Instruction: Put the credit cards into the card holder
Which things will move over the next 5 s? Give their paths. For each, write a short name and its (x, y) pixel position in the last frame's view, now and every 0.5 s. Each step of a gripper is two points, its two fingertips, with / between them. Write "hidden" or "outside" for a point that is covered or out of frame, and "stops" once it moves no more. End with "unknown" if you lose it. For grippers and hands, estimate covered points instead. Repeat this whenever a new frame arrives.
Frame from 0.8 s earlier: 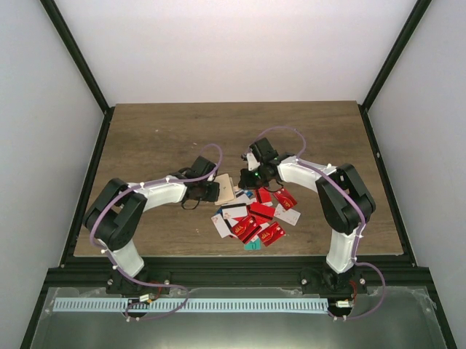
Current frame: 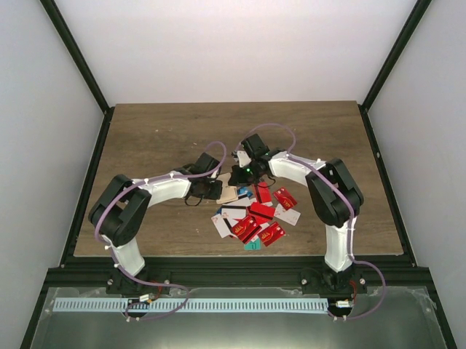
robot's left gripper: (216, 192)/(219, 193) (217, 192)/(221, 193) (213, 188)/(218, 189) (213, 189)/(218, 189) (214, 188)/(219, 188) (214, 188)/(219, 188) (212, 187)/(218, 187) (218, 178)/(225, 178) (222, 183)/(229, 183) (225, 182)/(230, 182) (227, 183)/(230, 183)

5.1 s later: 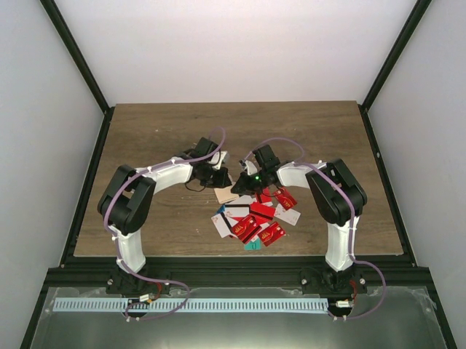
robot's right gripper: (233, 191)/(233, 191) (233, 191)/(233, 191) (233, 191)/(233, 191) (232, 191)/(232, 191) (232, 190)/(232, 190) (232, 190)/(232, 190) (225, 184)/(225, 184) (227, 184)/(227, 184) (226, 184)/(226, 184) (226, 184)/(226, 184) (228, 180)/(228, 180)

